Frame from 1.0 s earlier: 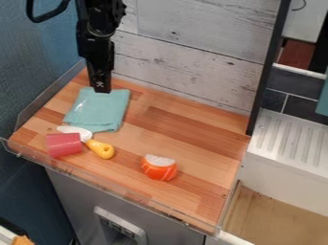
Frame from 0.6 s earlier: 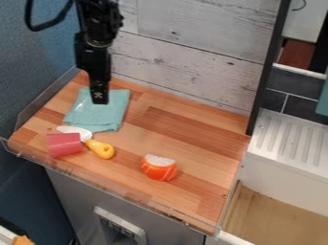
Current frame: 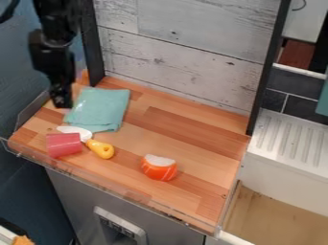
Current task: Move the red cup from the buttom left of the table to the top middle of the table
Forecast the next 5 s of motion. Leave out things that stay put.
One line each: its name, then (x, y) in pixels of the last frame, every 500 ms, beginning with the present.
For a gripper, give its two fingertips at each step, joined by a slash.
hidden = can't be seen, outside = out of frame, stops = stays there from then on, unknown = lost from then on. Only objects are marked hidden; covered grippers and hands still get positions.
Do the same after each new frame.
red plastic cup: (64, 145) (64, 145) (64, 145) (64, 145) (64, 145) (64, 141) (77, 123) (117, 98) (151, 96) (164, 102) (166, 102)
black robot gripper: (63, 107)/(70, 86) (45, 127)/(52, 105) (37, 143)/(45, 120) (40, 152)/(48, 129) (43, 158)/(49, 138) (42, 154)/(46, 141) (55, 136)/(59, 125) (95, 113)/(98, 102) (130, 108)/(133, 98) (145, 113)/(147, 102) (148, 113)/(150, 102)

